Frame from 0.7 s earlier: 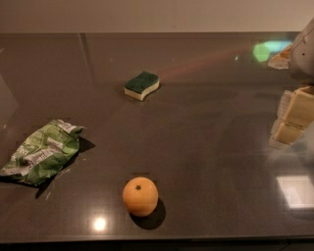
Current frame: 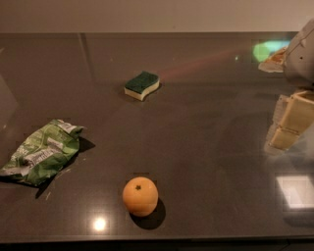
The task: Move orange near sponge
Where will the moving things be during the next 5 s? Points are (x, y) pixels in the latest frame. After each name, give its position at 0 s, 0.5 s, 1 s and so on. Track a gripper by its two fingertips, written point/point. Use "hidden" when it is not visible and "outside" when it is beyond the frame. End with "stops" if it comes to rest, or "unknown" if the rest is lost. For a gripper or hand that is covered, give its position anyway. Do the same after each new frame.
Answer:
orange: (140, 197) (140, 197) (140, 197) (140, 197) (140, 197) (140, 196) (140, 196) (151, 166) (162, 137) (172, 108) (178, 85)
robot gripper: (271, 152)/(260, 68) (239, 178)/(223, 87) (208, 205)/(185, 107) (181, 228)/(162, 127) (163, 244)/(148, 142) (154, 242)/(142, 155) (143, 220)/(137, 175) (153, 188)/(149, 149) (163, 157)/(161, 122) (171, 126)/(171, 96) (176, 101)/(177, 75)

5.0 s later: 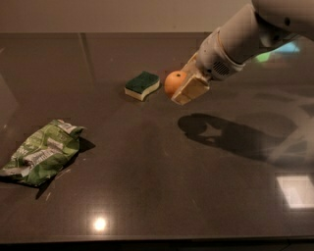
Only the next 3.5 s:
orange: (178, 85) (176, 84) (173, 83) (169, 84) (168, 86) (167, 87) (167, 85) (167, 83)
robot gripper: (176, 101)/(177, 75) (174, 101)/(174, 74) (170, 100)/(171, 74) (166, 99)/(168, 75) (165, 100)/(167, 78) (164, 100)/(166, 79) (164, 98)/(167, 78) (164, 97)/(167, 77)

